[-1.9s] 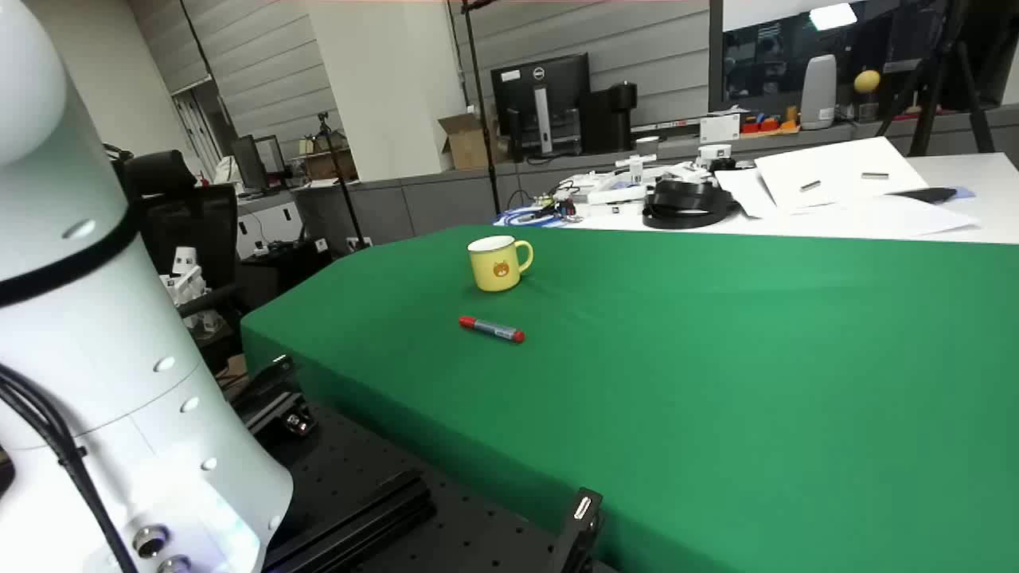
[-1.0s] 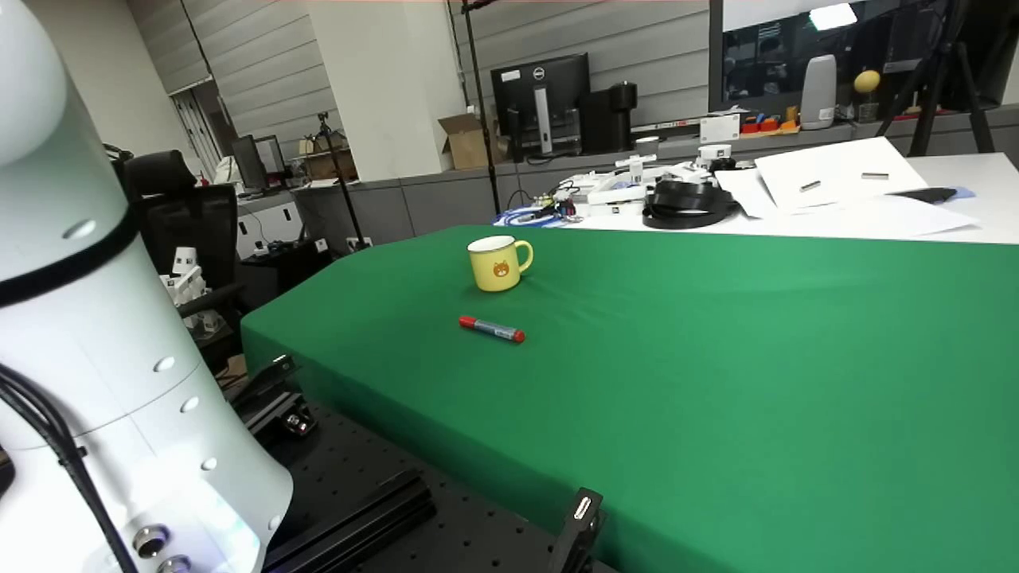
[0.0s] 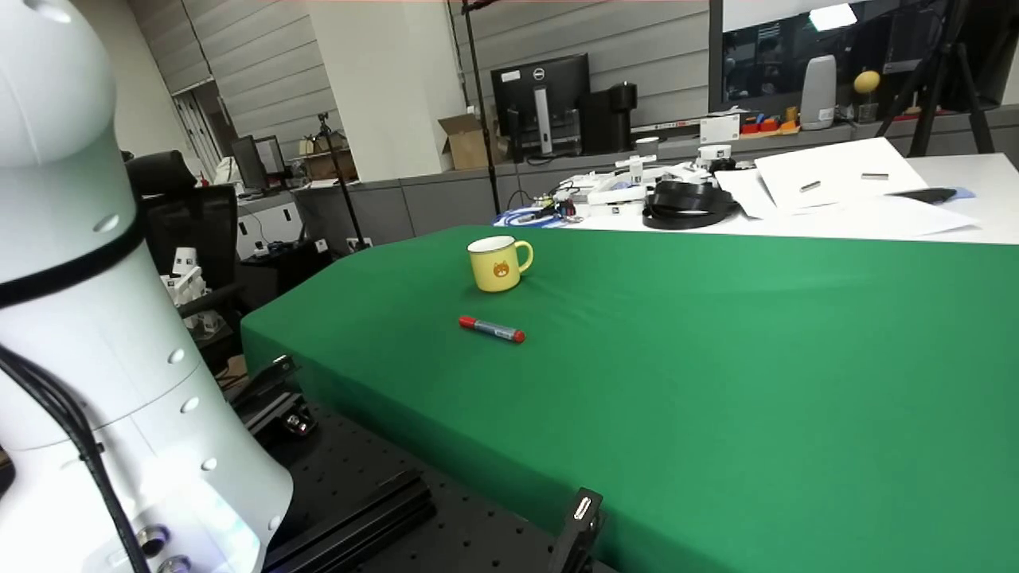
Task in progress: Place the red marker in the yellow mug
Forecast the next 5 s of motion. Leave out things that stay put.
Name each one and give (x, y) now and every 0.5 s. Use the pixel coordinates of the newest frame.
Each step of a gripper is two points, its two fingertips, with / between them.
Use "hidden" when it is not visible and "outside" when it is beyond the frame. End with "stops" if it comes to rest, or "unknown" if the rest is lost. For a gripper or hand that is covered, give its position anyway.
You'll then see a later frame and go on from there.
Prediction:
gripper: outside outside (471, 30)/(409, 55) (476, 110)/(415, 127) (475, 115)/(417, 132) (487, 156)/(439, 174) (495, 188)/(452, 205) (496, 185)/(453, 203) (508, 225)/(465, 249) (509, 280)/(466, 304) (501, 310)/(459, 335)

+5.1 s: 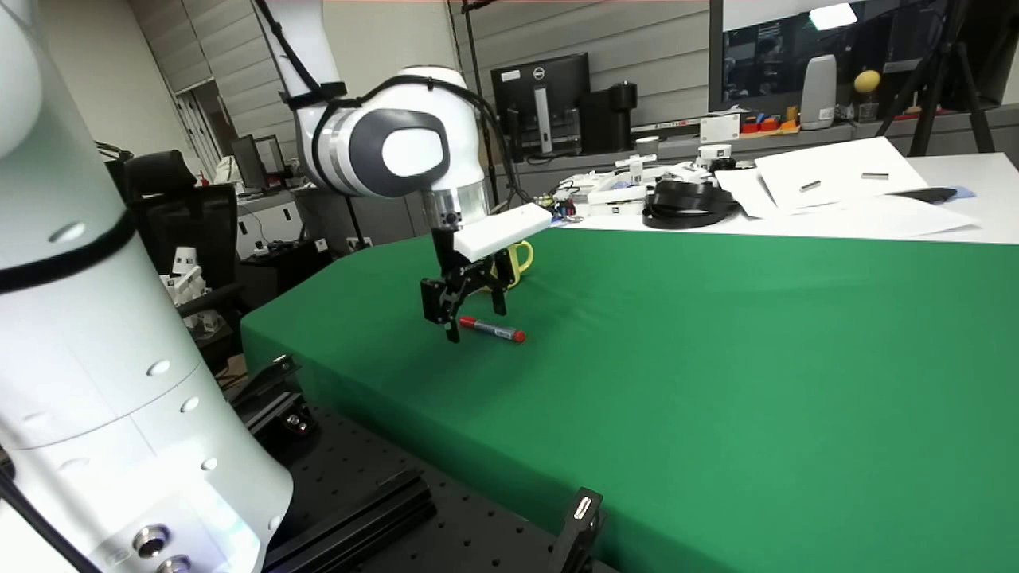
red marker: (492, 329) (492, 329) (489, 331) (490, 331) (490, 331) (490, 331) (489, 328) (491, 307) (504, 274) (510, 246) (516, 228)
gripper: (500, 312)/(459, 338) (501, 328)/(471, 349) (499, 331)/(486, 341) (506, 324)/(474, 347) (509, 317)/(472, 343) (502, 328)/(484, 341) (498, 330)/(490, 336) (501, 306)/(493, 311) (512, 274)/(505, 279) (521, 245)/(517, 250) (523, 225)/(520, 230)

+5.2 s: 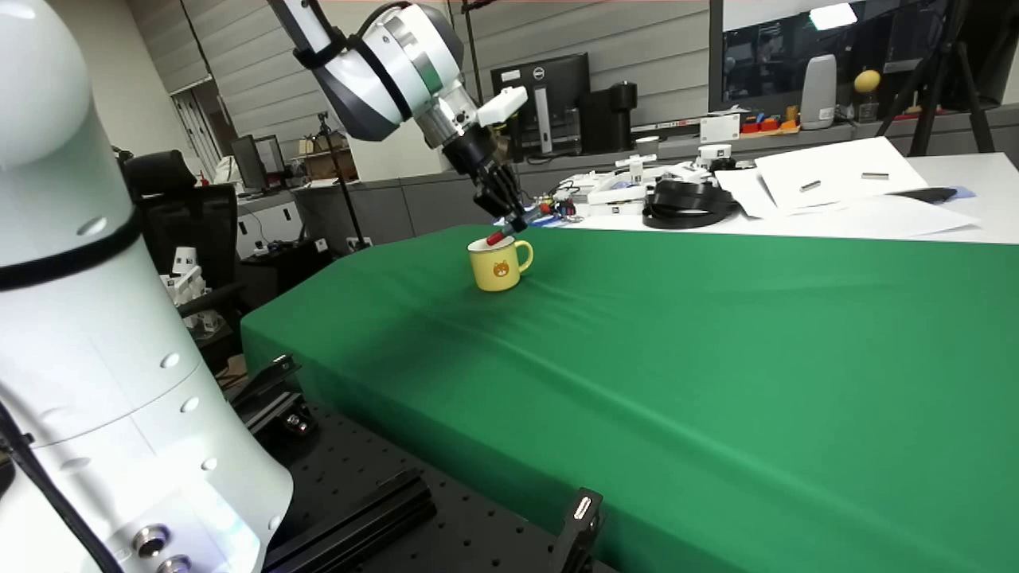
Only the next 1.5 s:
red marker: (519, 223) (510, 232) (501, 241) (495, 247)
gripper: (525, 222)/(522, 227) (517, 230)/(516, 235) (508, 237)/(506, 243) (511, 216)/(506, 233)

